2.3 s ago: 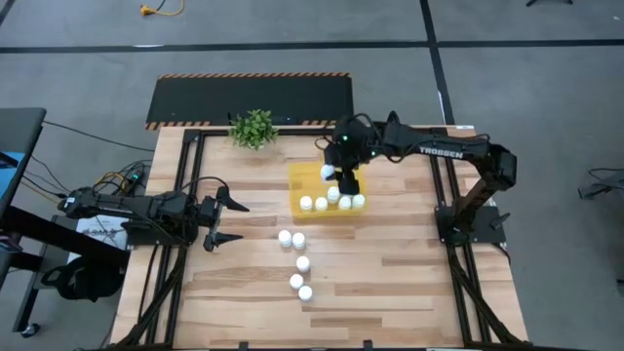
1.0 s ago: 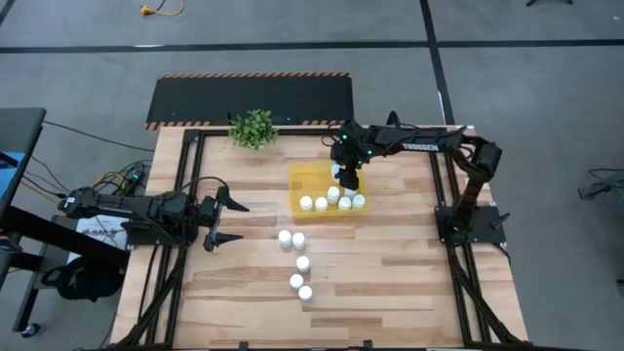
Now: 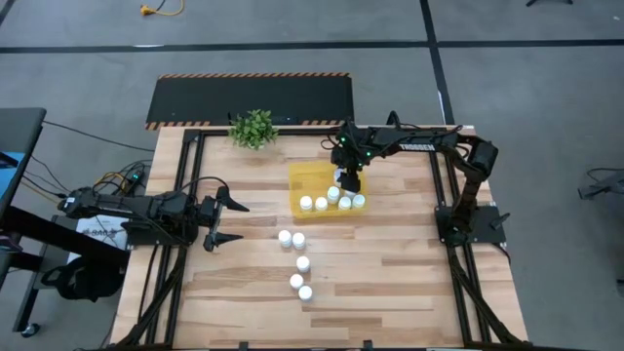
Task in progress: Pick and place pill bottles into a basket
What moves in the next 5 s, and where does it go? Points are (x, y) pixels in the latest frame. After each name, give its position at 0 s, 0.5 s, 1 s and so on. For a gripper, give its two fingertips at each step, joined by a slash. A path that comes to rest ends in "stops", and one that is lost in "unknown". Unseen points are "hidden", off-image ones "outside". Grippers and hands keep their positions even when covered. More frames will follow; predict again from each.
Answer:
robot's right gripper: (337, 180)/(337, 170) (335, 179)/(336, 168) (327, 169)/(328, 157) (322, 164)/(323, 152) (330, 214)/(327, 203) (337, 260)/(336, 249) (346, 277)/(347, 267) (356, 293)/(354, 282) (352, 287)/(351, 277) (352, 266)/(353, 258) (364, 248)/(365, 239)

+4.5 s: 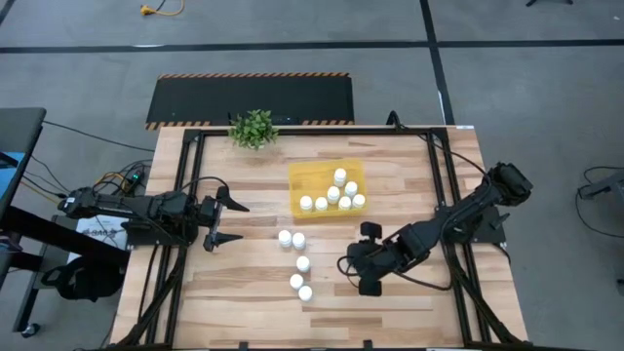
robot's right gripper: (352, 266)/(353, 258) (364, 248)/(365, 239) (381, 252)/(380, 247) (392, 247)/(392, 247) (407, 259)/(407, 259) (395, 242)/(395, 242) (390, 233)/(390, 233) stops

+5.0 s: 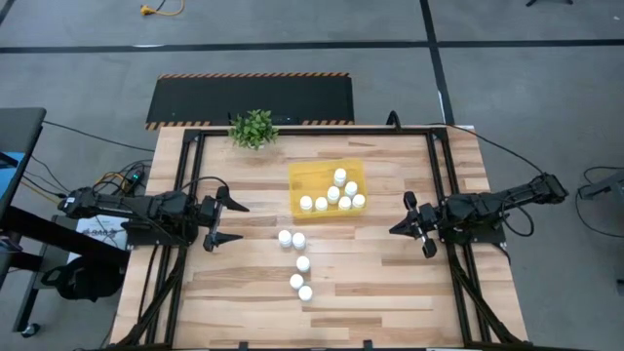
robot's left gripper: (250, 211)/(244, 237) (249, 216)/(241, 241) (242, 206)/(234, 230) (233, 188)/(225, 214) (236, 179)/(232, 208) (252, 187)/(251, 215) (268, 197)/(269, 223) (272, 197)/(274, 223) (276, 214)/(272, 240) (284, 220)/(280, 244) (286, 222)/(282, 244)

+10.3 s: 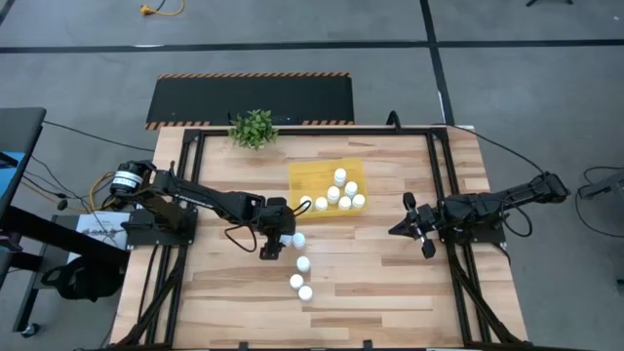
white pill bottle: (285, 239) (285, 238) (285, 237) (286, 237) (286, 233) (288, 224) (293, 202) (299, 186) (305, 176) (307, 171) (306, 169)
robot's left gripper: (289, 227)/(286, 245) (289, 228)/(287, 242) (288, 230)/(287, 240) (288, 230)/(287, 240) (289, 227)/(287, 237) (287, 217)/(285, 228) (295, 193)/(294, 205) (300, 176)/(299, 187) (306, 170)/(306, 180) stops

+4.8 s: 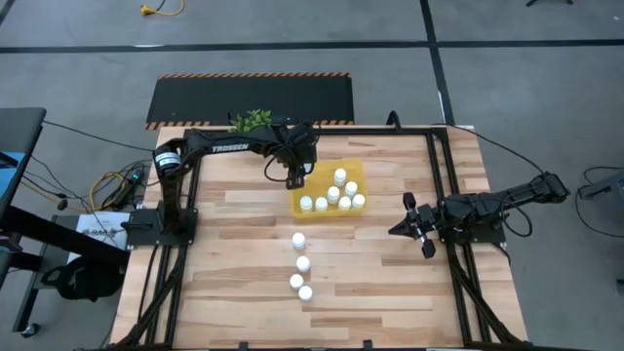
robot's left gripper: (305, 164)/(305, 173) (306, 168)/(306, 177) (307, 172)/(307, 180) (307, 172)/(307, 181) (306, 172)/(306, 182) (305, 172)/(305, 185) (308, 173)/(307, 186) (315, 169)/(312, 183) (315, 168)/(310, 183) (295, 191)/(295, 206) (289, 207)/(290, 222)

